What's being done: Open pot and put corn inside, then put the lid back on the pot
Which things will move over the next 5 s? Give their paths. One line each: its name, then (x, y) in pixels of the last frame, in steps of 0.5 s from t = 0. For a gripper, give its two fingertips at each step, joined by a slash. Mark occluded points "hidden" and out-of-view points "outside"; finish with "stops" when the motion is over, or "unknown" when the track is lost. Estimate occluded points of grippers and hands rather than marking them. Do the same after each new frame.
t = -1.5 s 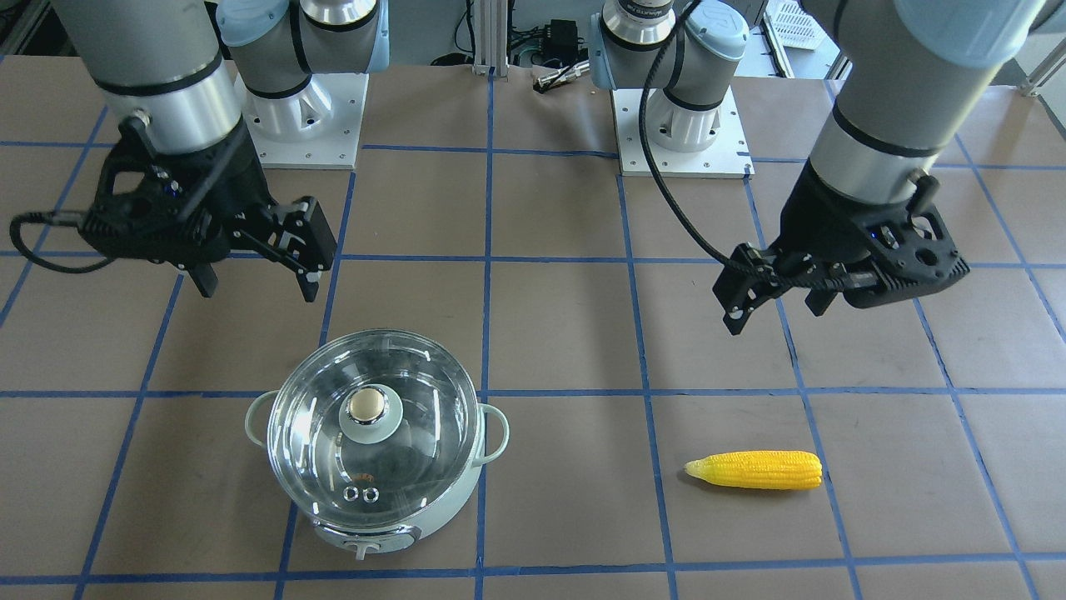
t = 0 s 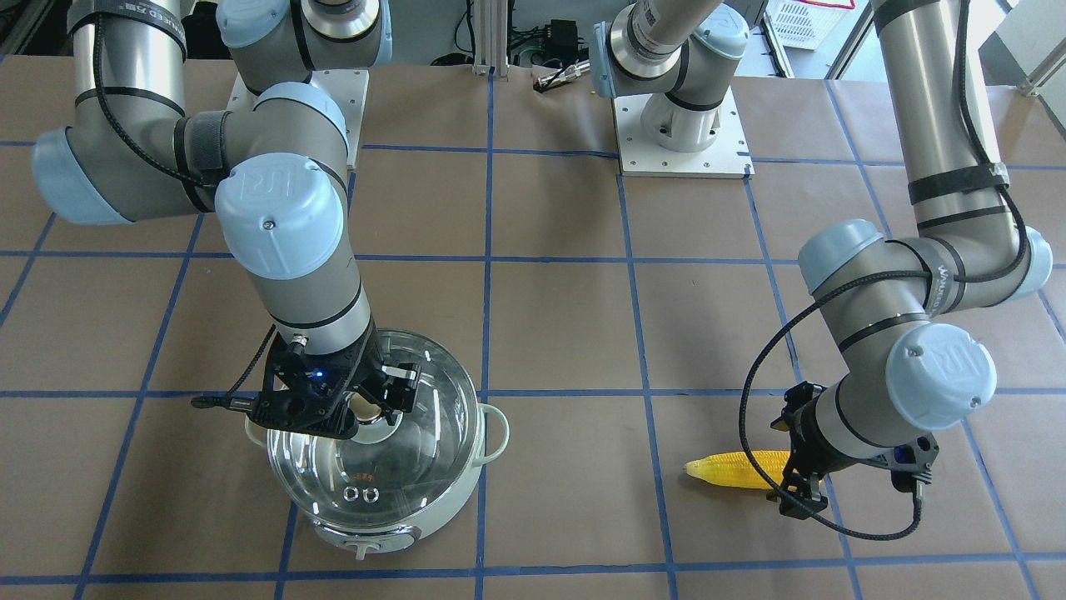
glass pot lid: (373, 425) (357, 424) (341, 423) (282, 410) (132, 374) (0, 342) stops
yellow corn cob: (756, 470) (756, 470) (756, 470) (759, 469) (769, 464) (765, 457) (664, 428) (562, 399) (481, 386) (427, 392) (386, 398)
robot's left gripper: (778, 432)/(775, 497) (777, 447)/(779, 512) (766, 442)/(767, 505) (759, 449)/(760, 496) (769, 454)/(770, 486) (775, 448)/(779, 473) (686, 424)/(688, 449) (578, 395)/(577, 420) (475, 370)/(470, 392) (412, 382)/(404, 404) (397, 395)/(391, 417)
robot's right gripper: (395, 417)/(340, 409) (389, 417)/(349, 411) (374, 415)/(332, 410) (225, 377)/(177, 375) (38, 342)/outside outside outside outside stops

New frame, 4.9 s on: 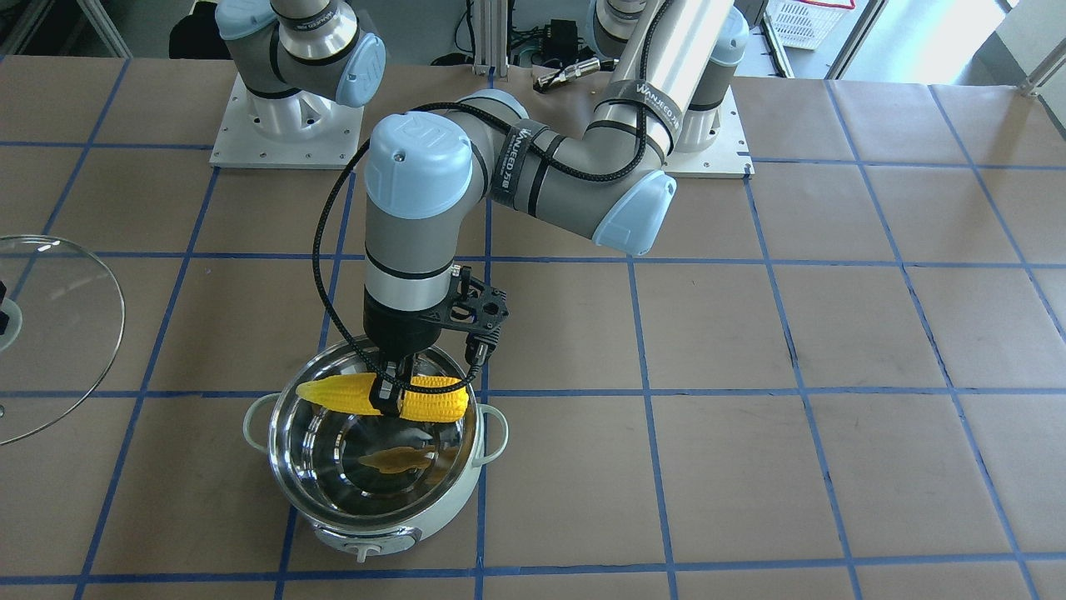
glass pot lid: (0, 342) (0, 342) (0, 342) (0, 342) (1, 340) (1, 339) (5, 340) (42, 351) (165, 379) (287, 407) (354, 422)
yellow corn cob: (386, 397) (384, 401) (381, 406) (378, 411) (382, 423) (385, 435) (388, 445) stops
robot's left gripper: (398, 392)/(391, 414) (399, 402)/(393, 424) (402, 407)/(396, 428) (388, 405)/(382, 428) (380, 406)/(373, 431) (398, 401)/(385, 446) (403, 381)/(384, 440) (460, 362)/(421, 421) (637, 384)/(577, 432) (772, 337)/(691, 369) (822, 278)/(729, 294)
robot's right gripper: outside outside outside outside outside outside outside (65, 344)/(13, 346) (166, 368)/(117, 366) (313, 396)/(268, 391) (375, 412)/(333, 407)

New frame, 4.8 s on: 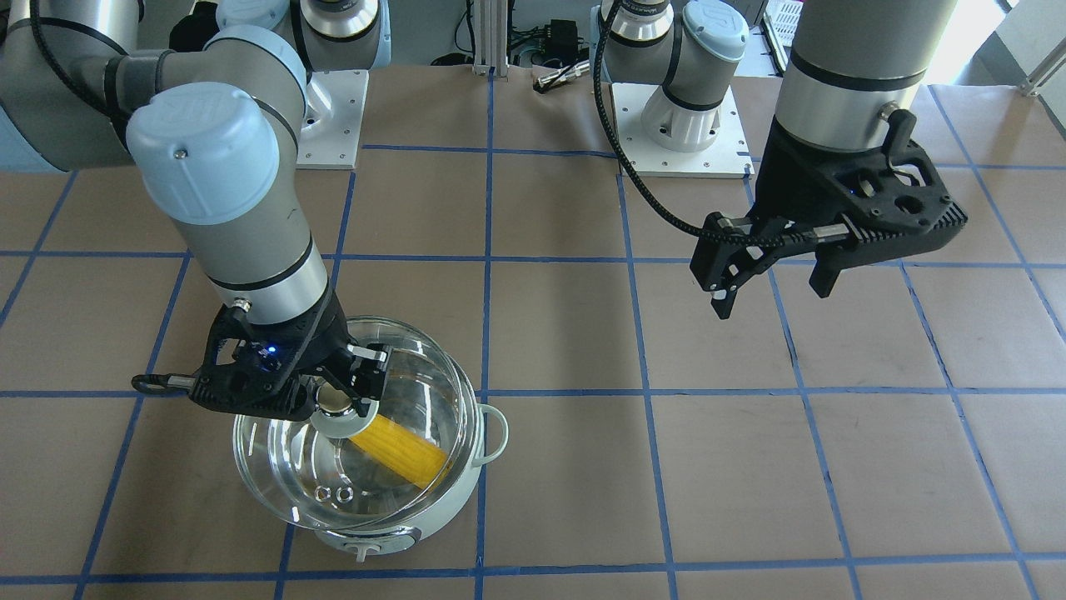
glass pot lid: (350, 422) (358, 422) (367, 422) stops
robot's left gripper: (812, 295)/(722, 317) (819, 261)/(727, 275) (771, 262)/(685, 265) (760, 264)/(677, 262) (773, 258)/(690, 258) (769, 258)/(687, 258) (768, 259)/(687, 258) (766, 259)/(685, 259) stops
robot's right gripper: (360, 408)/(317, 403) (379, 414)/(338, 408) (381, 412)/(341, 406) (383, 408)/(344, 402) (383, 409)/(344, 403) (384, 412)/(344, 406) (393, 412)/(334, 402) (400, 412)/(324, 400) (398, 411)/(329, 401) (401, 413)/(342, 404) (407, 415)/(348, 408)

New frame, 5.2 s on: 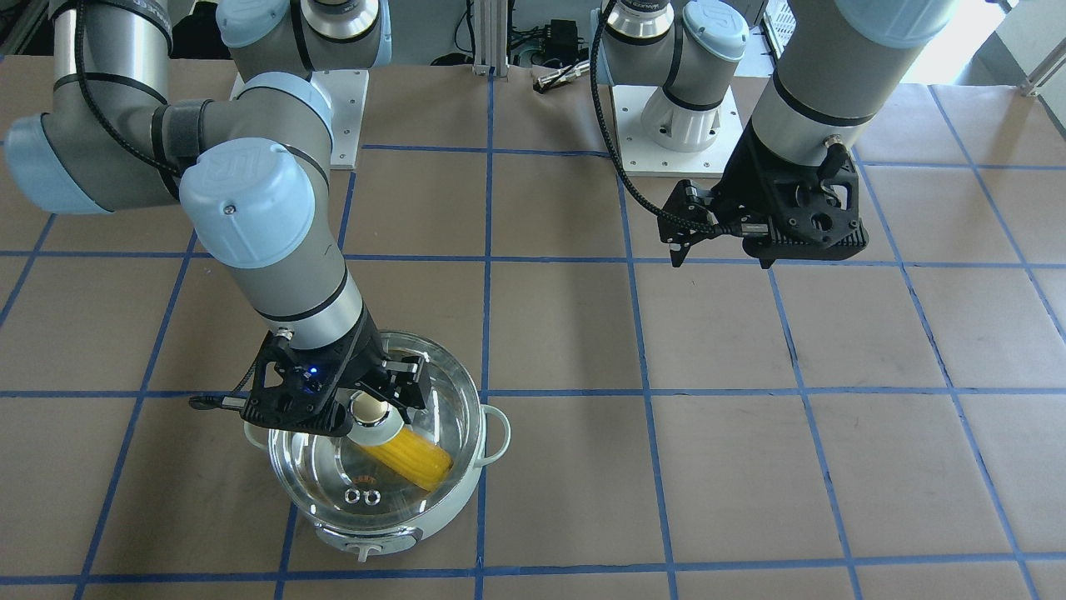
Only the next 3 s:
robot's right gripper: (409, 415)/(347, 408) (383, 394)/(307, 390) (318, 288)/(224, 288) (308, 237)/(212, 242) stops

